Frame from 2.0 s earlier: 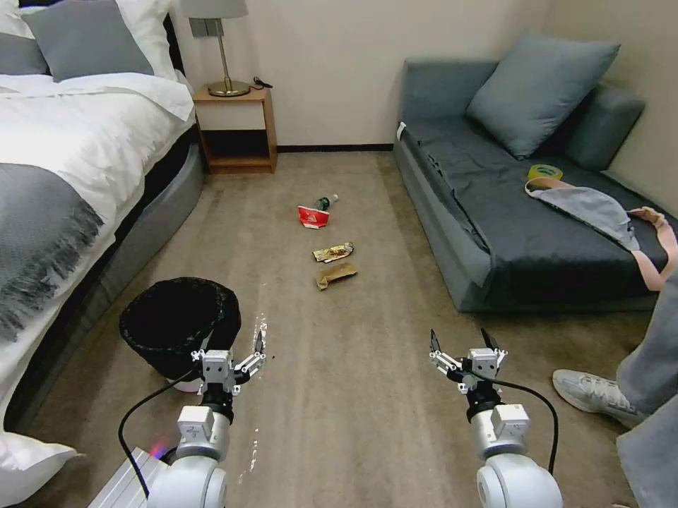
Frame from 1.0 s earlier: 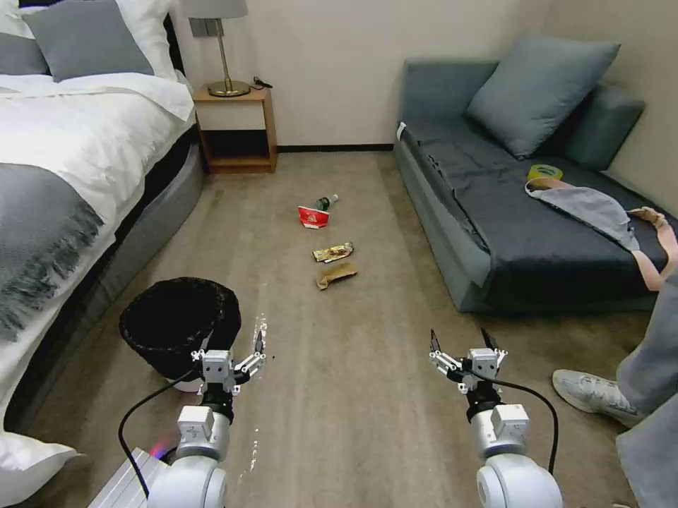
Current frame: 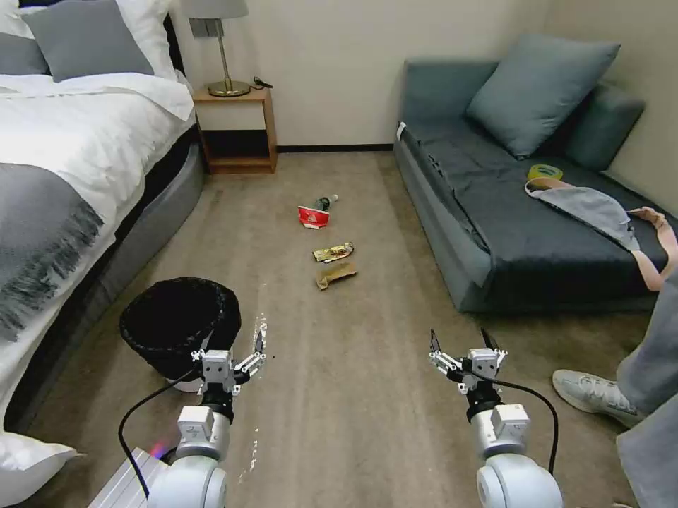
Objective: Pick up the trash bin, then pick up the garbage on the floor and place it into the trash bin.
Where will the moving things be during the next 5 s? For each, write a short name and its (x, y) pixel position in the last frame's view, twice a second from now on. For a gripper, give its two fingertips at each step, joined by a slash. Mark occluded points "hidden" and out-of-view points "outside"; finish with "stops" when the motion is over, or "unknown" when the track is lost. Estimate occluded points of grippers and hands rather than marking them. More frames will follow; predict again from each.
crumpled brown paper bag: (336, 275) (336, 275) (336, 275) (336, 275) (336, 275) (336, 275) (336, 275) (336, 282) (335, 297) (335, 313) (335, 329)
gold foil snack wrapper: (334, 253) (334, 253) (334, 253) (334, 253) (334, 253) (334, 253) (334, 253) (334, 258) (333, 271) (333, 284) (333, 297)
robot's left gripper: (213, 335)/(261, 337) (173, 332)/(224, 326) (91, 352)/(145, 329) (100, 352)/(140, 325) (114, 362)/(144, 338) (125, 356)/(135, 348) (130, 346)/(131, 345) (123, 329)/(125, 328) stops
robot's right gripper: (482, 332)/(433, 334) (495, 292)/(442, 287) (498, 293)/(444, 288) (499, 292)/(445, 287) (492, 289)/(439, 285) (485, 290)/(433, 286) (491, 287)/(438, 283) (511, 267)/(457, 261) stops

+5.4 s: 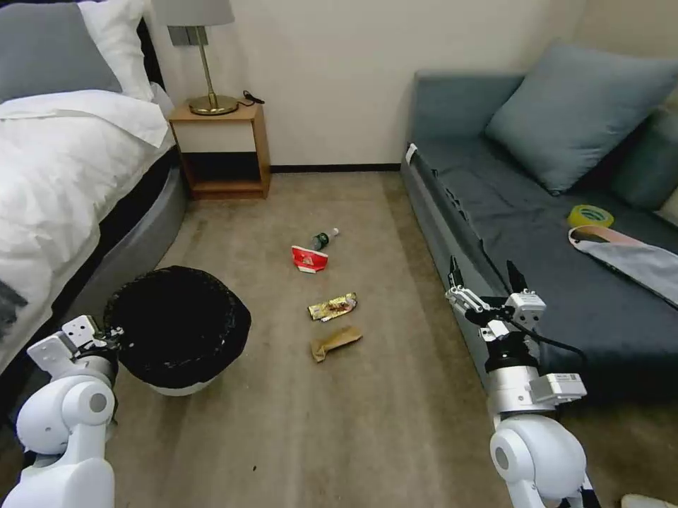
crumpled brown paper bag: (335, 342) (335, 374) (335, 413) (334, 421) stops
gold foil snack wrapper: (333, 308) (333, 333) (334, 363) (333, 370) stops
robot's right gripper: (508, 265)/(454, 262) (507, 265)/(452, 262) (505, 266)/(451, 263) (499, 265)/(445, 263) (482, 259)/(430, 261) (458, 257)/(412, 256) (426, 252)/(384, 266) (380, 277)/(349, 307) (352, 324)/(341, 367) (342, 331)/(337, 374) (340, 348)/(340, 389)

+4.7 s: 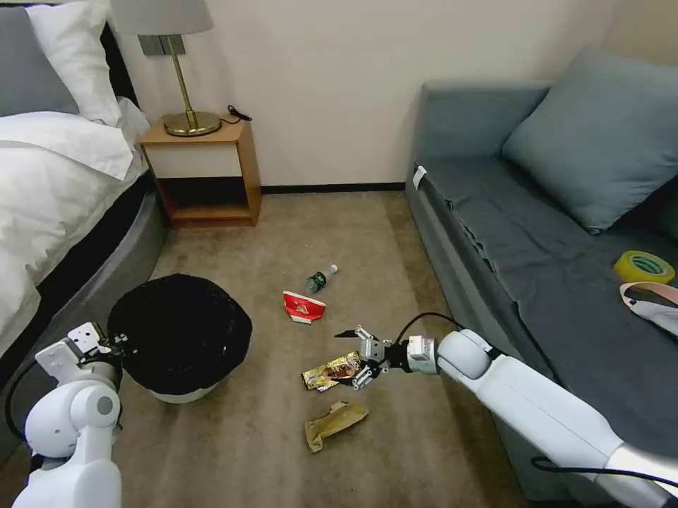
white trash bin with black liner: (180, 338) (182, 339) (181, 342) (179, 344) (178, 346) (176, 346) (175, 346) (173, 346) (176, 346) (179, 349) (182, 353)
crumpled brown paper bag: (334, 424) (334, 424) (334, 424) (334, 424) (334, 424) (334, 424) (333, 423) (332, 421) (332, 416) (342, 382) (288, 354)
robot's left gripper: (121, 337)/(123, 336) (124, 338)/(126, 336) (123, 341)/(125, 340) (119, 344)/(121, 342) (116, 346)/(118, 345) (116, 346)/(118, 345) (117, 346)/(119, 344) (113, 346)/(115, 345) (117, 347)/(119, 346) (119, 349)/(121, 348) (123, 352)/(125, 351)
robot's right gripper: (337, 337)/(333, 379) (343, 355)/(345, 396) (339, 373)/(345, 412) (329, 386)/(338, 425) (330, 401)/(338, 436) (331, 404)/(339, 439) (333, 407)/(339, 436) (333, 414)/(335, 427) (335, 416)/(335, 416) (345, 386)/(345, 386) (317, 326)/(317, 326)

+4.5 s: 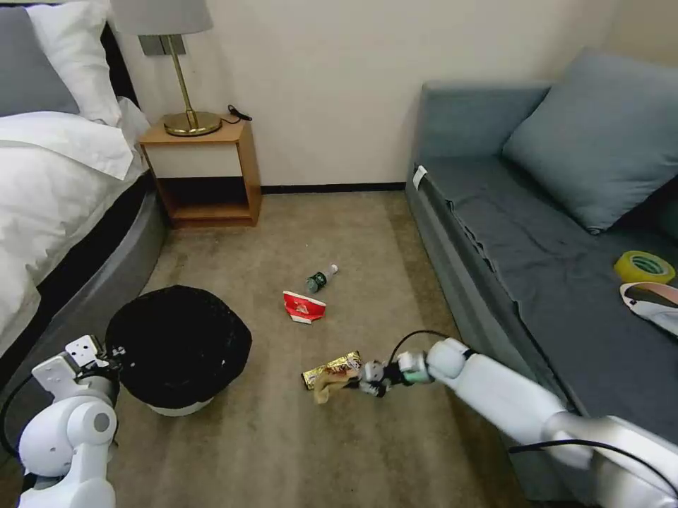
white trash bin with black liner: (179, 349) (182, 353) (185, 358) (188, 361) (191, 361) (194, 361) (194, 361) (193, 360) (191, 357) stops
crumpled brown paper bag: (342, 382) (288, 354) (235, 326) (192, 306) (192, 316) (192, 327) (199, 355) (206, 377) (205, 374) stops
robot's left gripper: (119, 349)/(121, 348) (123, 352)/(125, 351) (124, 355)/(126, 354) (128, 357)/(130, 356) (131, 358)/(133, 357) (133, 359)/(135, 358) (136, 358)/(138, 357) (133, 358)/(135, 357) stops
robot's right gripper: (345, 386)/(345, 386) (317, 326)/(317, 326) (267, 305)/(267, 305) (191, 314)/(191, 315) (190, 337)/(190, 338) (199, 331)/(197, 336) (198, 325)/(186, 354) (206, 281)/(181, 324) (325, 189)/(284, 215) (461, 197)/(408, 207) (491, 223)/(432, 231)

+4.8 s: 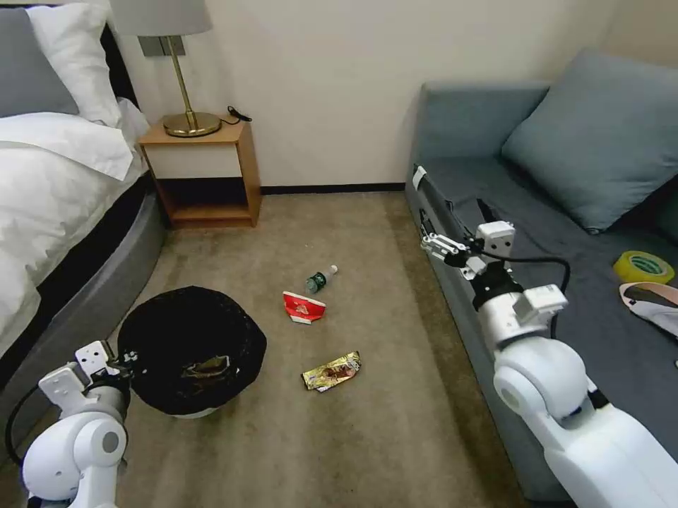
white trash bin with black liner: (192, 351) (190, 352) (188, 352) (185, 352) (180, 352) (178, 352) (179, 353) (179, 354) (179, 357) (175, 363) (168, 370)
crumpled brown paper bag: (207, 369) (205, 369) (203, 369) (200, 369) (196, 369) (195, 369) (196, 370) (196, 371) (195, 375) (191, 380) (185, 386)
gold foil snack wrapper: (333, 373) (333, 373) (333, 373) (332, 378) (332, 392) (332, 403) (332, 413) (332, 422) stops
robot's left gripper: (131, 352)/(133, 351) (133, 355)/(135, 354) (129, 354)/(131, 353) (123, 354)/(125, 353) (120, 352)/(122, 351) (114, 354)/(116, 353) (116, 354)/(118, 353) (115, 353)/(117, 352) (117, 357)/(119, 356) (114, 365)/(116, 363) (104, 373)/(106, 372)
robot's right gripper: (482, 204)/(425, 214) (501, 240)/(442, 242) (487, 252)/(429, 255) (481, 253)/(423, 257) (475, 254)/(418, 260) (461, 260)/(407, 268) (455, 255)/(402, 264) (399, 253)/(358, 277) (349, 302)/(330, 343) (341, 342)/(341, 384) (337, 363)/(342, 401)

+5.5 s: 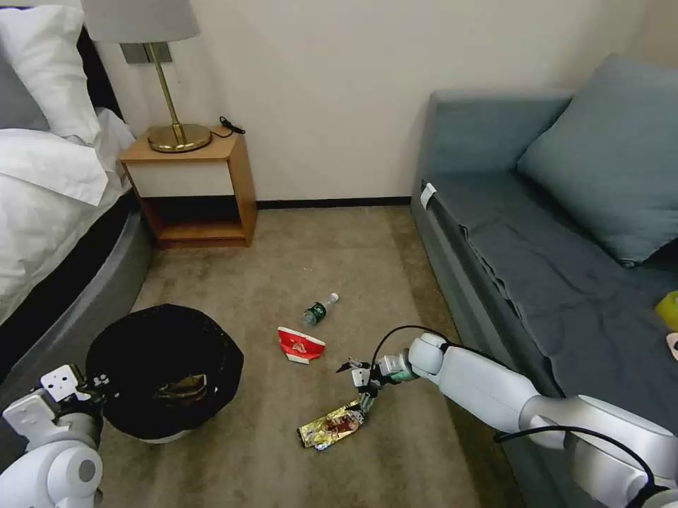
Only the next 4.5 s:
gold foil snack wrapper: (333, 425) (333, 425) (333, 425) (333, 425) (333, 424) (333, 423) (331, 411) (335, 382) (322, 347) (277, 315)
robot's right gripper: (337, 370)/(344, 407) (344, 388)/(354, 425) (343, 398)/(354, 436) (344, 398)/(354, 435) (344, 408)/(349, 428) (346, 412)/(347, 416) (344, 404)/(344, 407) (346, 375)/(346, 376) (340, 342)/(340, 342) (290, 307)/(290, 307)

